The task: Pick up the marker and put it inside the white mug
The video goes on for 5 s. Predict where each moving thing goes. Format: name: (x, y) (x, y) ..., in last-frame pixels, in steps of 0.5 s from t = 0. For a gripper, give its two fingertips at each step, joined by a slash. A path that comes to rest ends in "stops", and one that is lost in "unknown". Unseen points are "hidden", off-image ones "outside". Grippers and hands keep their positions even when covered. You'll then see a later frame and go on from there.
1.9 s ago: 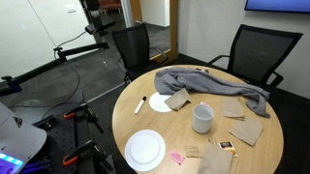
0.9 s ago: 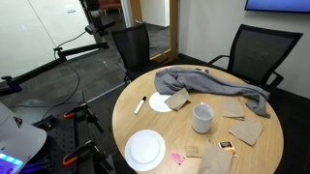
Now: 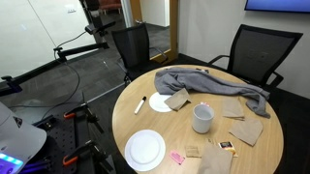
gripper: (100, 27)/(94, 22) (111, 26)/(101, 23) (123, 38)/(110, 35) (129, 54)/(114, 50) (130, 67)/(115, 64) (130, 78)/(115, 75) (131, 89)/(118, 85) (130, 96)/(119, 91) (132, 95)/(120, 91) (138, 95)/(126, 92) (143, 99)/(131, 96)

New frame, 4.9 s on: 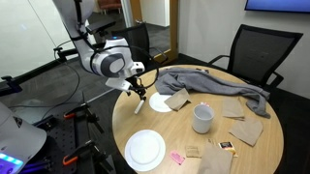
white marker with black cap: (140, 105) (140, 105) (140, 105) (140, 105) (141, 105) (140, 103) (142, 97) (146, 89) (152, 82) (157, 75) (160, 69)
gripper: (142, 98)/(130, 95) (145, 101)/(133, 98) (147, 103)/(135, 101) (146, 105)/(137, 103) (144, 104)/(141, 104) (143, 103)/(141, 103) (146, 96)/(143, 95) (151, 88)/(148, 86) (157, 82)/(155, 81) (163, 75)/(161, 73) (165, 70)/(163, 68)

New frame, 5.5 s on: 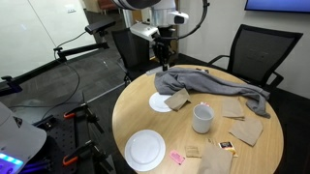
white marker with black cap: (160, 69) (171, 70) (182, 71) (192, 72) (200, 76) (203, 83) (207, 90) (210, 97) (212, 102) (209, 109) (206, 117)
gripper: (165, 70)/(163, 68) (179, 72)/(177, 70) (188, 72)/(187, 70) (197, 72)/(197, 70) (203, 76)/(205, 75) (203, 85)/(206, 83) (206, 93)/(210, 91) (212, 98)/(215, 96) (213, 105)/(215, 103) (210, 108)/(212, 106) (206, 112)/(212, 106)

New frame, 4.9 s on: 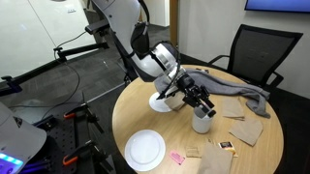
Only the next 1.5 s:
gripper: (207, 111)/(212, 107) (207, 109)/(218, 100) (218, 84)/(233, 74) (218, 59)/(235, 49)

